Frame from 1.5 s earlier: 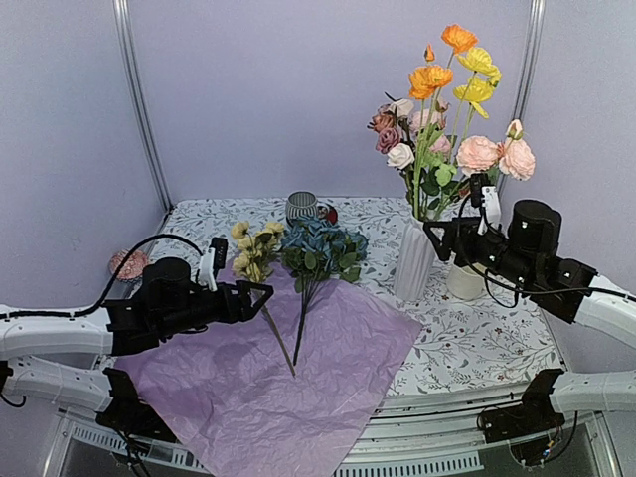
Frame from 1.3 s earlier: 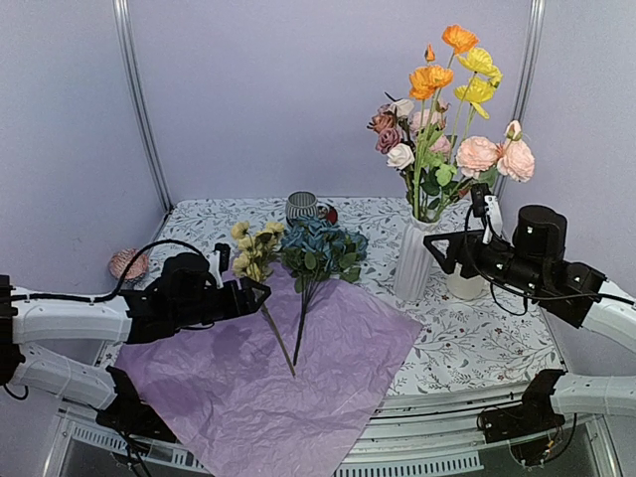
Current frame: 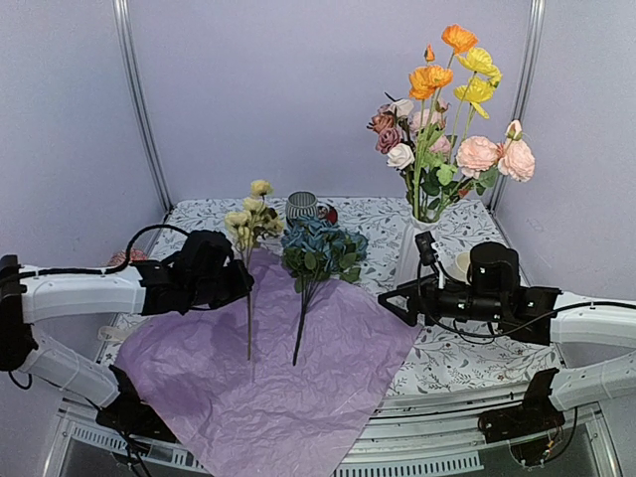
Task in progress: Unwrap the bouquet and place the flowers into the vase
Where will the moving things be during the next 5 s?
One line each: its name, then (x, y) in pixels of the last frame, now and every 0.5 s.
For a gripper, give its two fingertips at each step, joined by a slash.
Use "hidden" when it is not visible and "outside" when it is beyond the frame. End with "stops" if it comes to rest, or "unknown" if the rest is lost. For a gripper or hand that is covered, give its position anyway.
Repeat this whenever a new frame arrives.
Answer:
yellow rose bunch: (253, 238) (278, 210) (303, 181) (322, 157) (309, 155) (301, 151) (368, 128) (455, 96) (470, 74) (476, 92) (468, 133)
robot's left gripper: (249, 281)/(251, 280) (251, 270)/(252, 270) (274, 269)/(274, 269) (278, 265)/(279, 266) (266, 263)/(267, 264) (264, 267)/(268, 278) (238, 262)/(245, 285) (228, 264)/(237, 287) (231, 267)/(242, 289) stops
robot's right gripper: (379, 300)/(396, 290) (363, 293)/(379, 284) (330, 268)/(342, 253) (282, 260)/(291, 247) (253, 238)/(260, 231) (254, 239)/(255, 239) (322, 208)/(323, 207) (394, 173)/(395, 172) (418, 133)/(420, 133) (429, 136)/(430, 136) (424, 185)/(425, 184)

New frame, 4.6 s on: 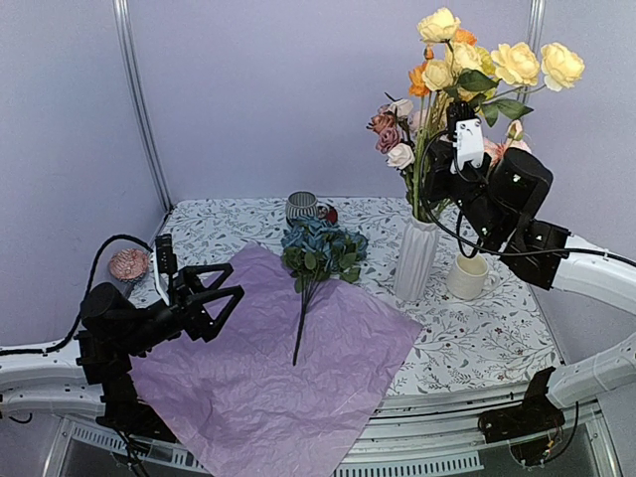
yellow rose bunch: (477, 95) (467, 139) (467, 144) (468, 149) (461, 159) (427, 197) (404, 187) (394, 182) stops
blue rose bunch: (320, 260) (320, 260) (320, 260) (320, 260) (320, 260) (320, 260) (320, 260) (323, 260) (305, 234) (252, 190) (200, 164)
robot's left gripper: (231, 267)/(242, 289) (231, 268)/(242, 290) (239, 275)/(254, 294) (257, 279)/(283, 288) (263, 287)/(294, 289) (281, 290)/(309, 291) (290, 301)/(312, 302) (298, 312)/(305, 313) (287, 297)/(290, 297) (250, 271)/(251, 270) (211, 268)/(211, 269)
robot's right gripper: (426, 142)/(428, 142) (424, 187)/(427, 187) (413, 208)/(432, 207) (402, 236)/(425, 231) (390, 272)/(414, 262) (373, 299)/(394, 285) (368, 308)/(388, 293) (368, 319)/(387, 303) (364, 320)/(383, 305) (332, 307)/(348, 292) (223, 285)/(241, 268)

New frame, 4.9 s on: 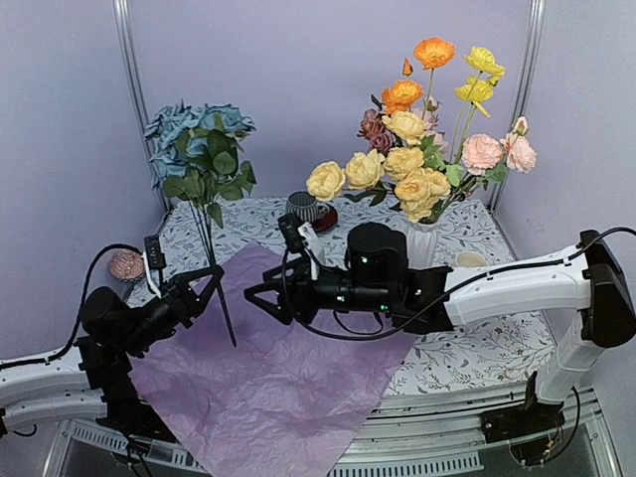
blue rose bunch: (202, 164) (195, 163) (187, 161) (241, 139) (328, 106) (414, 73) (479, 91) (521, 106) (530, 103) (521, 110) (495, 128)
robot's left gripper: (221, 269)/(221, 270) (208, 276)/(208, 278) (215, 284)/(215, 286) (216, 285)/(215, 295) (210, 274)/(209, 301) (219, 273)/(221, 299) (215, 271)/(216, 298) (220, 273)/(222, 299) (221, 272)/(222, 299) (219, 271)/(219, 298) (224, 274)/(226, 300)
robot's right gripper: (246, 295)/(263, 278) (191, 265)/(209, 248) (189, 260)/(198, 249) (194, 262)/(195, 260) (238, 232)/(239, 231) (335, 167)/(336, 165) (430, 168)/(431, 166) (457, 173)/(459, 172) (479, 158)/(481, 158) (468, 153)/(470, 153) (451, 179)/(452, 179)

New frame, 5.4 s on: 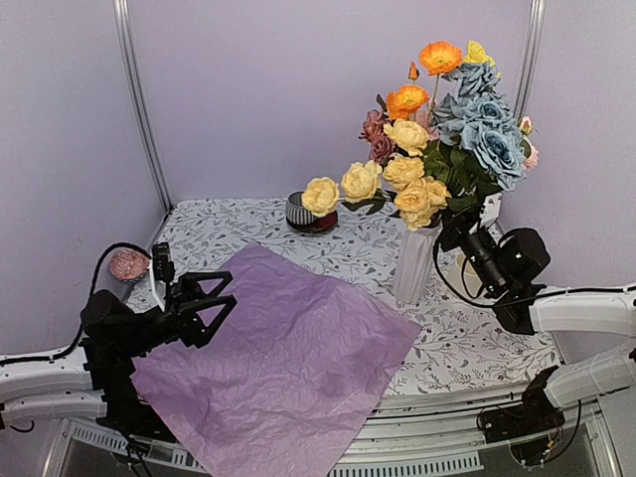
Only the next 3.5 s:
pink rose stem: (492, 164) (487, 159) (482, 153) (477, 148) stops
robot's left gripper: (231, 276)/(235, 299) (232, 276)/(237, 298) (236, 277)/(242, 297) (236, 274)/(252, 282) (188, 256)/(211, 246) (166, 236)/(198, 238) (150, 247)/(182, 249) (153, 243)/(185, 247)
robot's right gripper: (440, 193)/(441, 192) (426, 211)/(435, 209) (433, 213)/(442, 210) (435, 252)/(448, 249) (461, 240)/(493, 244) (481, 230)/(515, 230) (475, 249)/(507, 244) (479, 247)/(512, 244)

